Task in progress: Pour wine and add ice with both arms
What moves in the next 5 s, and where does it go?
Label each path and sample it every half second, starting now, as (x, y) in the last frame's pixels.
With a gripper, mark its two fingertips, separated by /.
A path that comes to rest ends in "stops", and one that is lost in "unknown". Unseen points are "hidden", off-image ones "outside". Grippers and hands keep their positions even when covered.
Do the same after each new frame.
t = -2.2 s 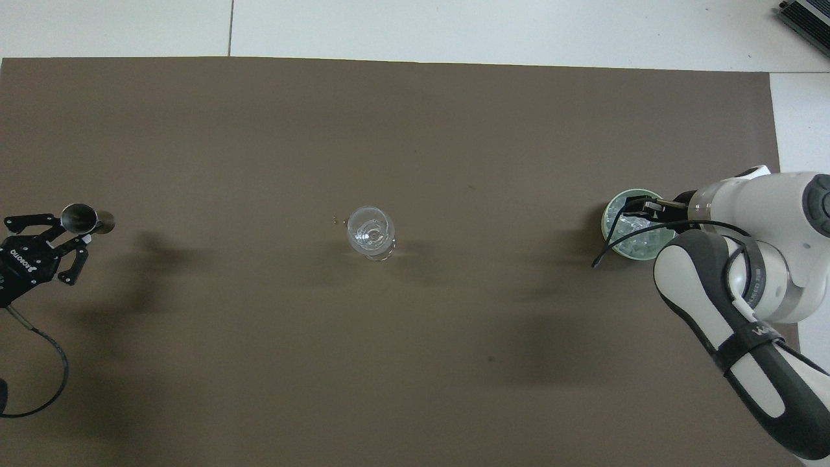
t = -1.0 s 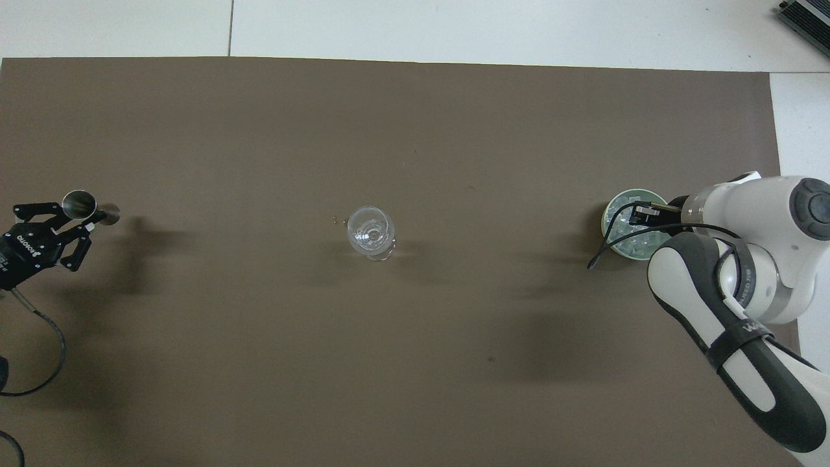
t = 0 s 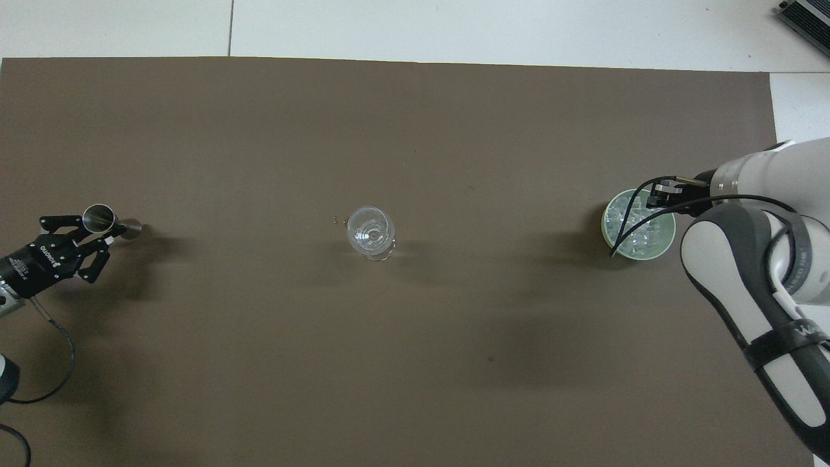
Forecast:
steel jigger: (110, 222) (135, 232) (146, 233) (150, 235) (153, 237) (154, 237) (150, 236) stops
clear ice cube: hidden (645, 185) (553, 181) (452, 190) (396, 204) hidden hidden hidden hidden (367, 235) (367, 235)
robot's left gripper: (121, 221)/(128, 229) (138, 226)/(144, 234) (151, 227)/(156, 236) (157, 230)/(162, 239) (160, 231)/(165, 240) (158, 230)/(163, 238) (156, 230)/(161, 238) (154, 229)/(159, 237) stops
robot's right gripper: (669, 200)/(656, 196) (654, 182)/(639, 177) (563, 176)/(547, 169) (442, 188)/(427, 179) (393, 210)/(379, 202) (376, 218)/(362, 210) (373, 218)/(359, 211) (374, 221)/(356, 212) (388, 226)/(346, 204) (460, 189)/(407, 160) (589, 163)/(529, 139)

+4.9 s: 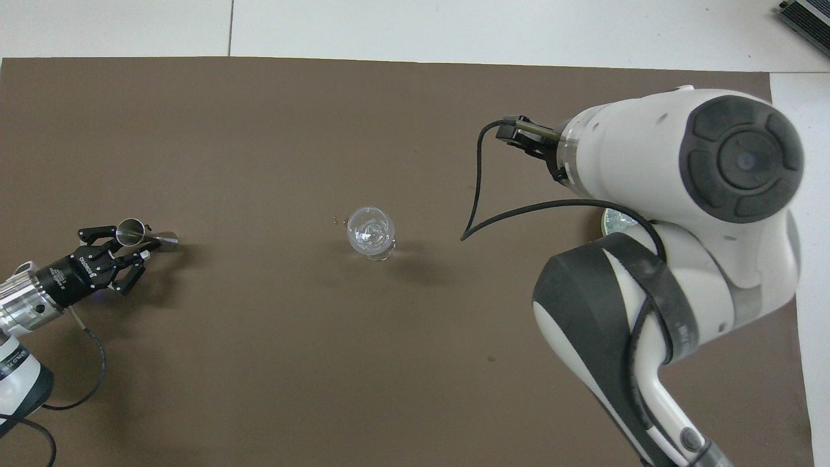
robot's left gripper: (149, 227)/(158, 239) (134, 222)/(158, 254) (132, 219)/(159, 258) (123, 217)/(151, 256) (115, 214)/(144, 254) (100, 206)/(132, 248) (83, 174)/(121, 222) (88, 145)/(124, 201) (103, 131)/(124, 193) (90, 127)/(86, 188) (105, 146)/(71, 193)
robot's right gripper: (574, 164)/(515, 138) (663, 162)/(599, 141) (736, 169)/(666, 154) (792, 187)/(719, 173) (805, 203)/(732, 189) (816, 220)/(741, 208) (809, 223)/(735, 210) (809, 224)/(735, 211) stops

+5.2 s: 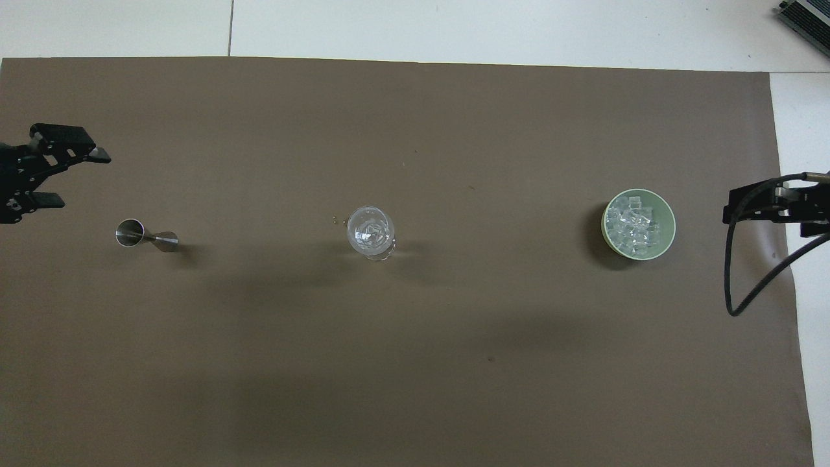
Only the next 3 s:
robot's left gripper: (102, 156)/(60, 197) (98, 193)/(38, 211) (94, 209)/(33, 216) (82, 201)/(17, 206) (83, 205)/(17, 209) (77, 216)/(10, 220) (79, 219)/(12, 221)

